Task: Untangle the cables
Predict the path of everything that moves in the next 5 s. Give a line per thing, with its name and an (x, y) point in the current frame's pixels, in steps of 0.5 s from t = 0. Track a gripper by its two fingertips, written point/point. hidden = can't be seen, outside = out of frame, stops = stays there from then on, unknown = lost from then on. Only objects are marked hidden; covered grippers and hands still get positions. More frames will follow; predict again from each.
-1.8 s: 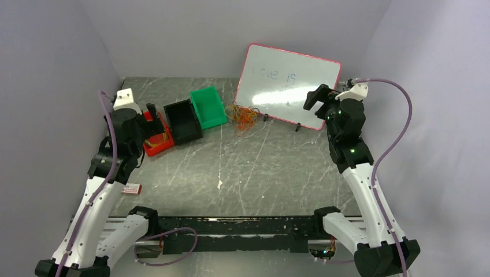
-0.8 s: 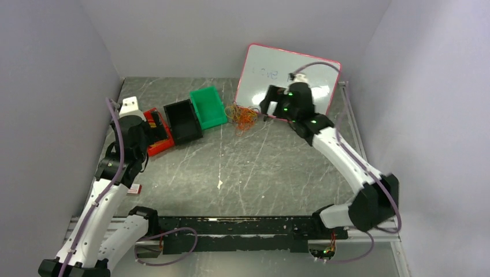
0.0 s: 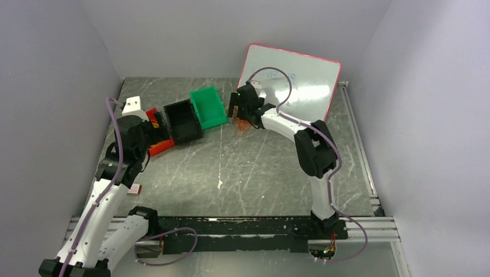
orange cable: (245, 117) (244, 119) (244, 122) (243, 141) (245, 167) (255, 166) (260, 165) (260, 165) (260, 165) (260, 165) (259, 160)
orange cable: (245, 120) (243, 123) (244, 126) (245, 146) (249, 173) (260, 171) stops
yellow cable: (239, 114) (240, 115) (242, 117) (239, 137) (237, 165) (247, 163) stops
dark purple cable: (238, 115) (240, 116) (242, 118) (238, 137) (234, 164) (243, 162) stops
robot's left gripper: (142, 129)/(166, 124) (142, 129)/(165, 124) (142, 128)/(165, 123) (143, 129)/(165, 124) (144, 129)/(167, 125) (147, 130)/(169, 125) (148, 130)/(170, 126) (148, 130)/(170, 126) (148, 130)/(170, 126) (149, 130)/(171, 126) (166, 123)/(188, 124)
robot's right gripper: (230, 113)/(249, 116) (237, 118)/(249, 120) (249, 122)/(252, 122) (240, 142)/(244, 140) (242, 162)/(255, 155) (249, 157)/(268, 152) (256, 165)/(277, 160) (257, 153)/(277, 150) (265, 154)/(282, 160) (269, 153)/(276, 157) (262, 136)/(263, 136)

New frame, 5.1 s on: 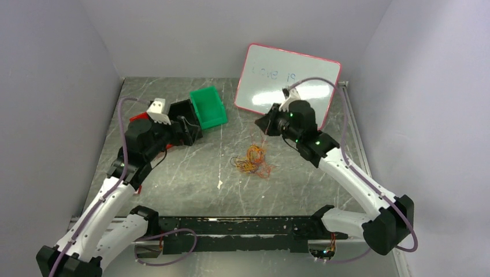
orange cable: (259, 158) (254, 145) (253, 136) (248, 128) (248, 110) (256, 85) (252, 74) (245, 88) (226, 87) (212, 90) (209, 94)
orange cable: (260, 168) (258, 157) (258, 157) (254, 157) stops
yellow cable: (250, 161) (247, 151) (249, 146) (246, 148) (244, 150) stops
dark purple cable: (247, 161) (244, 153) (247, 149) (244, 151) (242, 154) stops
robot's left gripper: (179, 123)/(199, 127) (210, 128)/(228, 138) (225, 125)/(243, 137) (235, 121)/(253, 132) (242, 131)/(256, 140) (233, 144)/(246, 151) (228, 146)/(245, 155) (201, 133)/(221, 139) (160, 137)/(185, 133) (146, 142)/(170, 136) (143, 142)/(167, 135)
robot's right gripper: (257, 122)/(257, 122) (251, 105)/(251, 105) (247, 88)/(247, 88) (239, 90)/(239, 90) (241, 65)/(241, 65) (258, 38)/(258, 38) (263, 31)/(263, 31) (246, 44)/(246, 44) (226, 52)/(226, 52) (212, 56)/(212, 56) (205, 65)/(206, 65)

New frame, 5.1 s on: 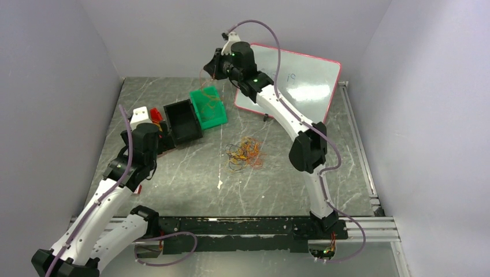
orange cable: (208, 94) (208, 104) (208, 111) stops
robot's left gripper: (143, 142)/(167, 135) (143, 142)/(167, 136) (143, 142)/(167, 136) (144, 142)/(168, 136) (146, 142)/(169, 136) (147, 142)/(170, 136) (147, 142)/(171, 137) (148, 142)/(171, 137) (148, 141)/(171, 136) (148, 141)/(172, 136) (158, 137)/(180, 135)
robot's right gripper: (205, 68)/(205, 68) (205, 80)/(205, 80) (207, 101)/(209, 101) (206, 98)/(217, 96) (212, 92)/(218, 91) (211, 116)/(217, 114) (210, 109)/(211, 109) (210, 110)/(210, 110) (202, 105)/(206, 104) (209, 105)/(217, 102) (246, 120)/(255, 119)

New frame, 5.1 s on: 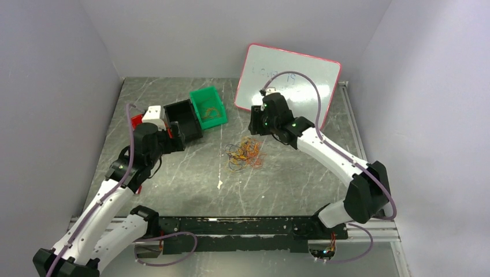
orange cable: (253, 158) (253, 158) (253, 158) (253, 158) (253, 158) (254, 158) (254, 158) (252, 160) (250, 165) (250, 172) (251, 179)
yellow cable: (244, 152) (244, 152) (244, 152) (244, 153) (242, 151) (241, 150) (240, 148) (242, 135) (249, 117) (255, 107) (264, 101)
dark purple cable: (240, 156) (240, 156) (240, 156) (240, 156) (239, 157) (241, 157) (241, 159) (243, 158) (249, 157) (254, 162) (257, 167)
robot's left gripper: (161, 136)/(183, 135) (168, 137)/(189, 137) (175, 138)/(195, 137) (187, 139)/(207, 140) (194, 131)/(215, 136) (211, 120)/(229, 133) (234, 124)/(249, 143) (248, 130)/(254, 139) (256, 146)/(257, 148) (254, 160)/(254, 161) (255, 161)/(256, 162)
robot's right gripper: (249, 128)/(259, 127) (252, 140)/(259, 140) (252, 144)/(257, 144) (256, 146)/(256, 146) (251, 131)/(251, 131) (245, 113)/(245, 113) (239, 111)/(239, 111) (239, 90)/(239, 90) (249, 41)/(249, 41) (267, 23)/(267, 23) (291, 1)/(291, 1)

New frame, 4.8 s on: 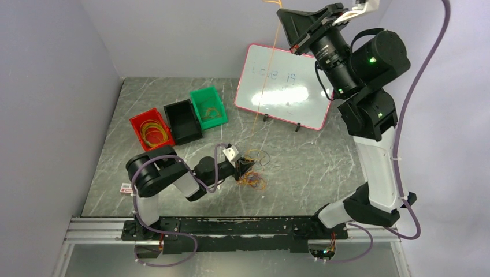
orange cable: (251, 179) (252, 178) (252, 178) (252, 179) (252, 179) (251, 177) (249, 176) (245, 170) (234, 153) (239, 162) (233, 158)
yellow cable: (263, 103) (265, 98) (265, 106) (262, 116) (260, 122) (260, 124) (255, 134) (244, 145) (234, 137) (238, 143) (233, 140)
dark purple cable: (256, 168) (258, 167) (256, 170) (255, 172) (254, 173) (253, 171) (248, 169) (239, 162) (227, 150) (237, 158) (231, 153)
robot's left gripper: (255, 162)/(255, 163) (256, 161)/(257, 162) (253, 161)/(256, 165) (243, 143)/(254, 161) (251, 144)/(263, 162) (271, 142)/(274, 146) (260, 133)/(260, 134) (247, 122)/(248, 122) (247, 104)/(248, 104) stops
robot's right gripper: (281, 9)/(282, 9) outside (294, 1)/(294, 1) (270, 48)/(270, 48) (269, 46)/(269, 46) (270, 46)/(270, 46) (276, 55)/(276, 55) (280, 97)/(290, 99) (266, 138)/(276, 137) (241, 143)/(250, 136) (242, 145)/(251, 138)

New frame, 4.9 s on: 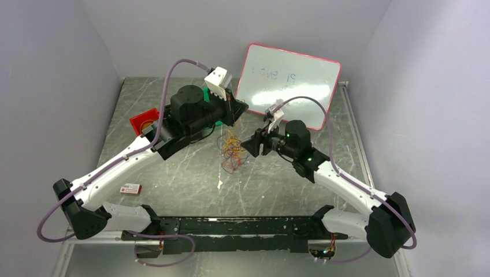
orange cable: (233, 158) (234, 158) (231, 154) (230, 153) (227, 160) (228, 157) (234, 153) (241, 171) stops
yellow cable: (233, 140) (233, 139) (233, 134) (232, 133) (230, 137) (236, 138) (241, 132) (237, 122) (225, 119) stops
dark purple cable: (232, 153) (229, 154) (227, 150) (229, 149) (231, 155) (232, 152) (240, 147) (241, 142) (226, 145) (229, 143) (226, 146)
robot's left gripper: (248, 105)/(248, 106) (245, 96)/(245, 96) (245, 93)/(246, 93) (245, 94)/(246, 94) (245, 94)/(246, 94) (245, 94)/(246, 94) (242, 85)/(243, 85) (236, 69)/(237, 69) stops
robot's right gripper: (241, 144)/(250, 137) (240, 147)/(249, 141) (244, 146)/(260, 143) (237, 139)/(250, 141) (235, 150)/(244, 152) (237, 156)/(237, 156) (256, 166)/(256, 166) (262, 161)/(266, 161) (266, 146)/(273, 146) (257, 137)/(266, 136) (242, 135)/(251, 130)

